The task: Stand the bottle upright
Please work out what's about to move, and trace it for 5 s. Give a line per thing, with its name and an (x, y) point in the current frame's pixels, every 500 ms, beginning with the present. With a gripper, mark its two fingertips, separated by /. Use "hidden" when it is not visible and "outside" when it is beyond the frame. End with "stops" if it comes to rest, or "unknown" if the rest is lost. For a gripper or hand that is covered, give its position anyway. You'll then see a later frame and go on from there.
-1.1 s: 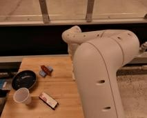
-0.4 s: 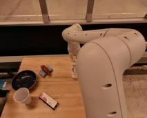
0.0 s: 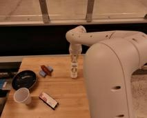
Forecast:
small white labeled bottle: (74, 68) (74, 68) (73, 68) (74, 69) (74, 68) (73, 68) (74, 70) (74, 72) (74, 70) (73, 68) (73, 68)
robot's right gripper: (74, 58)/(75, 58) (73, 58)/(74, 58) (73, 58)/(74, 58) (72, 59)/(75, 59) (73, 58)/(75, 58) (72, 58)/(73, 58) (73, 59)/(74, 59) (74, 61)/(75, 61) (74, 60)/(75, 60) (73, 58)/(74, 58) (73, 59)/(74, 59)

